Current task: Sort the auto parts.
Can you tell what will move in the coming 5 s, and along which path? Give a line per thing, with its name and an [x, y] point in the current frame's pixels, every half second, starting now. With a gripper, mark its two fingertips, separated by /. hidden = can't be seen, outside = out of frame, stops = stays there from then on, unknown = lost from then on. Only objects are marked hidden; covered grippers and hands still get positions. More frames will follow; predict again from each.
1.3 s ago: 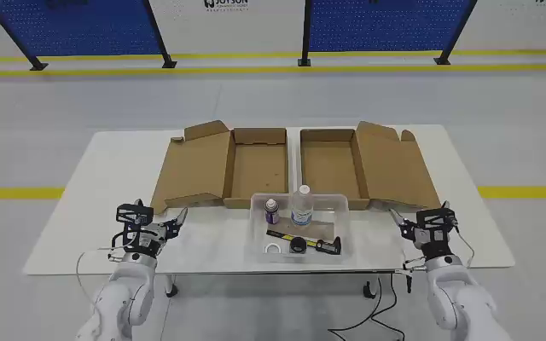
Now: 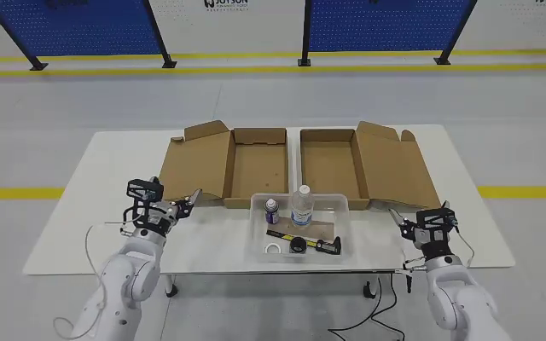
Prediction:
robot's left gripper: [153, 179]/[202, 191] [208, 162]/[250, 185] [259, 175]/[291, 209] [277, 181]/[306, 216] [290, 182]/[317, 219] [299, 185]/[325, 222] [293, 180]/[322, 214] [293, 179]/[322, 212] [296, 179]/[324, 212] stops

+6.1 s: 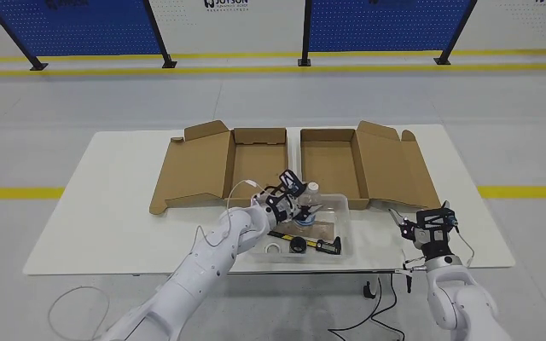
clear water bottle: [308, 205] [309, 204] [306, 198] [297, 190] [283, 177] [262, 153] [253, 153] [246, 161] [241, 165] stops
robot's left gripper: [304, 185]/[322, 207] [305, 187]/[321, 208] [300, 177]/[317, 199] [289, 167]/[307, 189] [276, 161]/[295, 181] [250, 135]/[273, 150] [242, 137]/[264, 149] [235, 145]/[257, 156] [228, 149]/[255, 160] [222, 133]/[261, 150] [231, 130]/[271, 155]

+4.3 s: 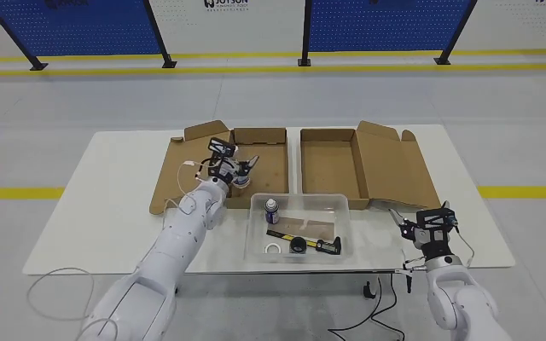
robot's left gripper: [221, 142]/[259, 158] [223, 120]/[265, 139] [247, 169]/[281, 204] [259, 194]/[288, 230] [258, 190]/[287, 223] [260, 192]/[287, 221] [267, 197]/[289, 222] [267, 200]/[288, 224] [274, 205]/[286, 217] [278, 203]/[289, 216] [283, 194]/[294, 209]

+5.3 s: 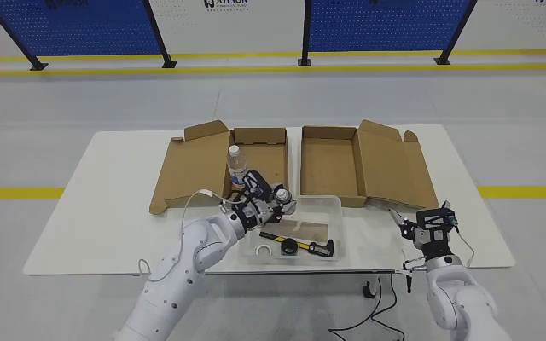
small purple spray can: [281, 200] [276, 181] [262, 170] [249, 172] [243, 179] [238, 184] stops
robot's left gripper: [282, 187]/[294, 201] [279, 165]/[292, 178] [256, 156]/[269, 167] [245, 158]/[258, 169] [239, 166]/[252, 177] [234, 173]/[247, 183] [235, 177]/[247, 186] [232, 175]/[248, 186] [230, 166]/[253, 182] [246, 160]/[264, 177] [282, 210]/[294, 235]

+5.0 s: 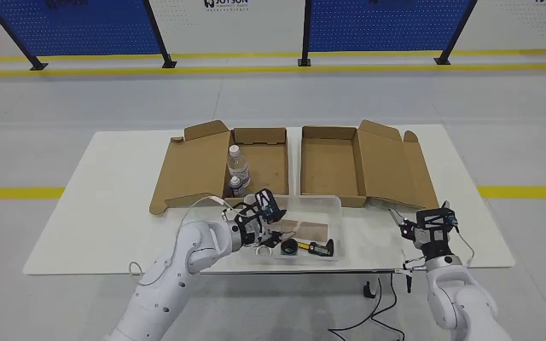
black cylindrical filter: [289, 247] [289, 247] [289, 247] [287, 249] [286, 250] [286, 250] [290, 245] [293, 226] [292, 218] [287, 196] [279, 178]
robot's left gripper: [282, 210]/[294, 235] [277, 216]/[292, 249] [281, 223]/[292, 246] [283, 229]/[291, 247] [283, 232]/[290, 252] [283, 237]/[288, 251] [286, 239]/[287, 241] [288, 216]/[289, 218] [289, 211]/[289, 213] [280, 188]/[281, 189] [272, 170]/[273, 171]

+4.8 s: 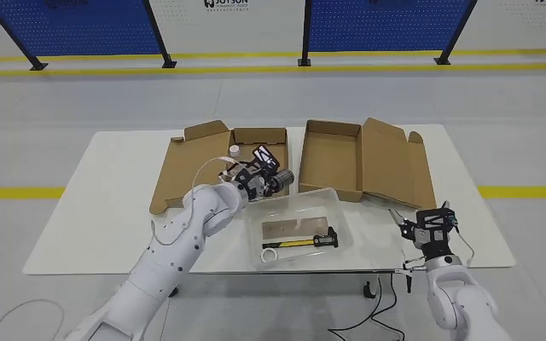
black cylindrical filter: [282, 180] [273, 176] [270, 181] stops
robot's left gripper: [276, 173]/[276, 174] [267, 171]/[268, 172] [264, 176]/[265, 177] [263, 174]/[269, 180] [264, 155]/[285, 177] [237, 139]/[276, 167] [189, 156]/[239, 174] [154, 181]/[210, 189] stops
robot's right gripper: [390, 209]/[446, 202] [390, 209]/[446, 202] [390, 209]/[446, 202] [390, 209]/[446, 202] [390, 209]/[446, 202] [390, 209]/[446, 202] [390, 209]/[446, 202] [390, 209]/[446, 202] [390, 209]/[446, 202] [376, 192]/[430, 177] [336, 204]/[364, 156]

